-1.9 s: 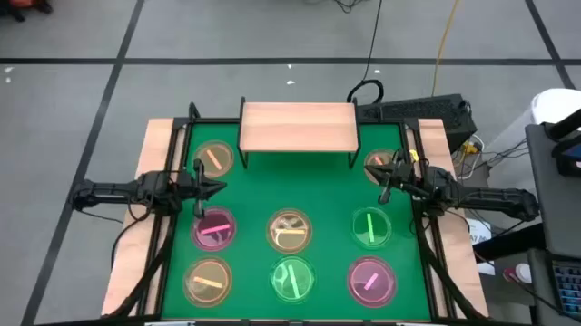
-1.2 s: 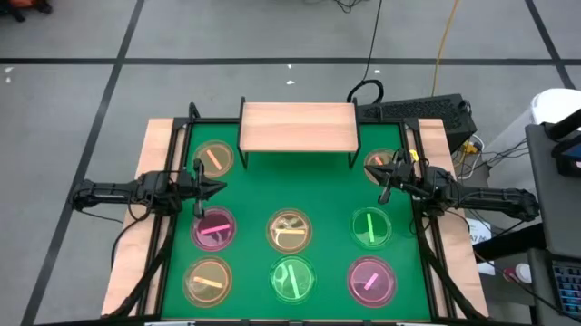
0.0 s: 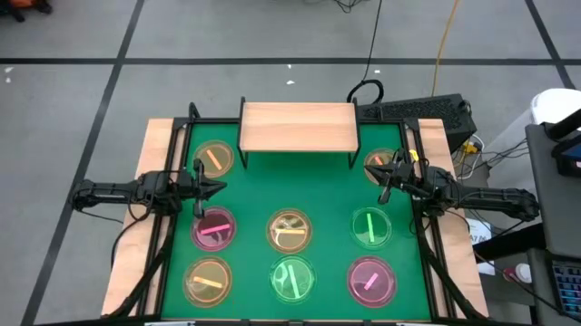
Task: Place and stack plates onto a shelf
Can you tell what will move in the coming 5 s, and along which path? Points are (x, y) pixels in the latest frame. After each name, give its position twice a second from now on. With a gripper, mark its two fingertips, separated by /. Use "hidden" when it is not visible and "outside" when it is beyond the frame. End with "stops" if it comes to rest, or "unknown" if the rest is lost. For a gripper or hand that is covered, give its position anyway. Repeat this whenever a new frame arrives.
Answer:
robot's right gripper: (364, 168)/(364, 168) (364, 168)/(364, 168) (364, 168)/(364, 168) (364, 168)/(364, 168) (365, 169)/(365, 169) (359, 177)/(359, 177) (360, 175)/(360, 175) (345, 190)/(345, 190) (332, 208)/(332, 208) (319, 234)/(318, 232) (309, 245)/(306, 235)

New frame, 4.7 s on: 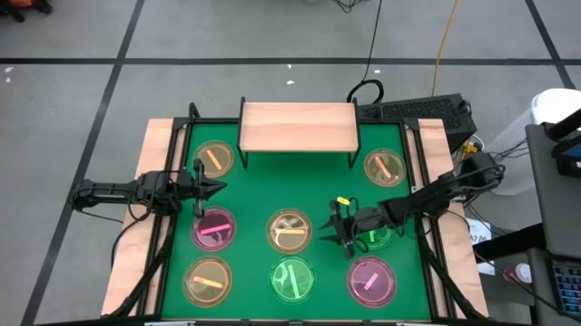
translucent orange plate: (289, 231) (288, 230) (288, 229) (291, 224) (295, 219) (301, 213) (301, 213) (301, 212) (300, 210) (301, 209) (305, 205)
robot's right gripper: (316, 239)/(314, 232) (309, 248)/(306, 238) (310, 241)/(307, 232) (308, 239)/(305, 230) (305, 237)/(304, 230) (305, 236)/(305, 236) (310, 236)/(309, 235) (314, 232)/(313, 224) (315, 227)/(314, 221) (312, 226)/(312, 224) (308, 226)/(308, 226)

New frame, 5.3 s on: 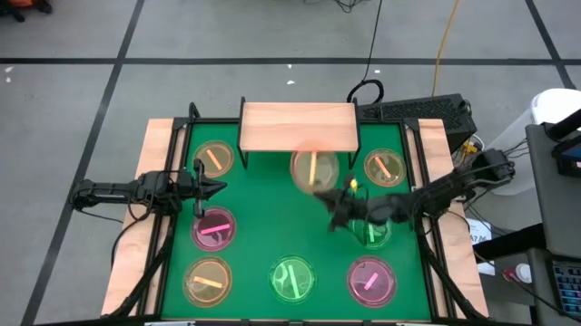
translucent orange plate: (314, 168) (328, 121) stops
robot's left gripper: (226, 185)/(226, 186) (226, 185)/(226, 186) (226, 185)/(226, 186) (226, 185)/(226, 186) (226, 185)/(226, 186) (226, 185)/(226, 186) (226, 185)/(226, 186) (226, 185)/(226, 186) (226, 185)/(226, 186) (224, 181)/(224, 182) (170, 149)/(170, 150)
robot's right gripper: (312, 191)/(312, 191) (320, 140)/(320, 140) (320, 140)/(320, 140) (316, 142)/(316, 142) (314, 139)/(317, 133) (317, 176)/(318, 168) (330, 192)/(330, 184) (338, 179)/(339, 169) (349, 170)/(349, 161) (344, 174)/(345, 165) (344, 174)/(345, 165)

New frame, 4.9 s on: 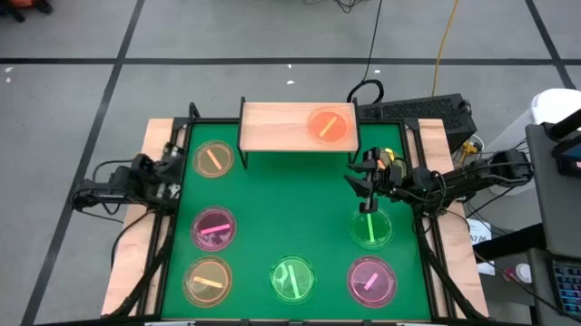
robot's left gripper: (180, 156)/(180, 157) (230, 158)/(230, 159) (271, 213)/(271, 214) (275, 250)/(274, 252) (274, 251)/(274, 254) (275, 255)/(275, 258) (275, 265)/(275, 268) (277, 262)/(277, 265) (270, 252)/(269, 256) (276, 272)/(274, 275) (282, 287)/(280, 290)

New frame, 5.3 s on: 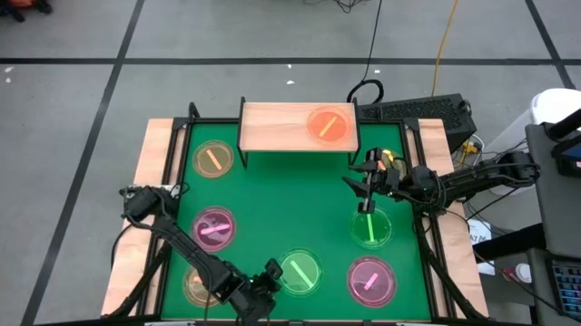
translucent green plate: (300, 273) (300, 272) (301, 270) (302, 269) (306, 258) (311, 239) (320, 172) (330, 129) (329, 119) stops
robot's left gripper: (281, 287)/(279, 290) (285, 291)/(283, 293) (286, 288)/(284, 291) (286, 284)/(284, 287) (287, 282)/(286, 282) (300, 262)/(300, 262) (308, 187)/(308, 187) (320, 135)/(320, 136) stops
robot's right gripper: (343, 176)/(344, 167) (343, 176)/(344, 167) (343, 176)/(344, 167) (343, 176)/(344, 167) (342, 176)/(344, 167) (342, 176)/(344, 167) (351, 174)/(353, 165) (364, 173)/(366, 164) (377, 156)/(381, 148) stops

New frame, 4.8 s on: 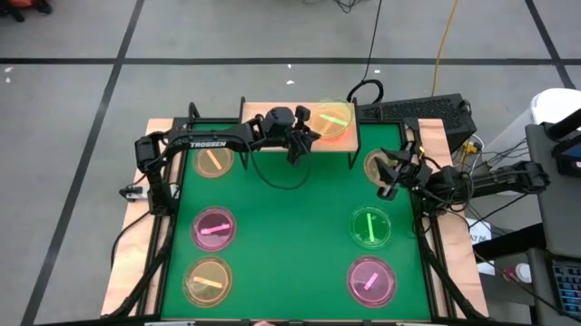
robot's left gripper: (320, 135)/(319, 136) (320, 134)/(320, 135) (320, 134)/(320, 135) (320, 137)/(319, 138) (320, 136)/(320, 137) (320, 132)/(319, 137) (313, 120)/(313, 126) (298, 149)/(297, 155) (297, 157)/(296, 163) (284, 163)/(283, 169) (285, 172)/(284, 178)

